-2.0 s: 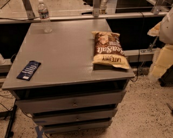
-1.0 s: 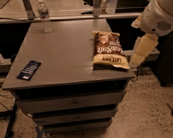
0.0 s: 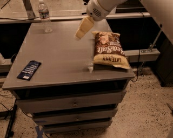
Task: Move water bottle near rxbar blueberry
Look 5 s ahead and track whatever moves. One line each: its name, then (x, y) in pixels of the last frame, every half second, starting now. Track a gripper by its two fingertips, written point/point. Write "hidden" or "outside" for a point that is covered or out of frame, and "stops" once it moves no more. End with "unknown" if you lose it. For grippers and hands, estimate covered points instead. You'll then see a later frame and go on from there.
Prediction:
robot gripper: (77, 39)/(88, 12) (74, 40)/(86, 15) (72, 41)/(85, 18) (65, 34)/(79, 16) (57, 25)/(74, 12) (46, 18)/(64, 9) (34, 9)/(53, 2) (40, 14)/(58, 5) (46, 19)/(64, 8) (54, 20)/(71, 8) (50, 23)/(66, 10)

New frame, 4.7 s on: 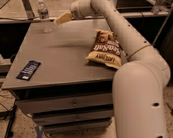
robot gripper: (55, 22)/(71, 9) (47, 24)/(64, 10) (40, 24)/(58, 10) (39, 23)/(55, 11) (39, 22)/(54, 11) (37, 21)/(52, 11) (35, 21)/(50, 11) (32, 21)/(47, 11) (30, 21)/(44, 11) (31, 21)/(44, 11) (37, 19)/(46, 13)

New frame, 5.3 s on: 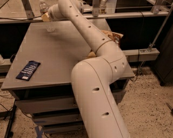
clear water bottle: (47, 16) (48, 15) (46, 15) (39, 22) (38, 23) (38, 28) (38, 36) (36, 40) (35, 40) (36, 40) (37, 39)
robot gripper: (42, 18)/(48, 15) (43, 17)/(49, 14) (41, 18)/(47, 14) (35, 25)/(41, 21) (34, 26)/(40, 22) (34, 30)/(40, 26) (33, 39)/(39, 34) (32, 43)/(38, 37) (31, 44)/(37, 38) (31, 44)/(38, 37) (32, 44)/(40, 35)

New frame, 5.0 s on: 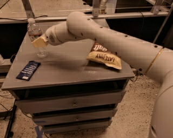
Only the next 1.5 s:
robot gripper: (32, 44)/(40, 35) (30, 47)/(47, 30) (40, 36)/(59, 20) (49, 26)/(69, 11)

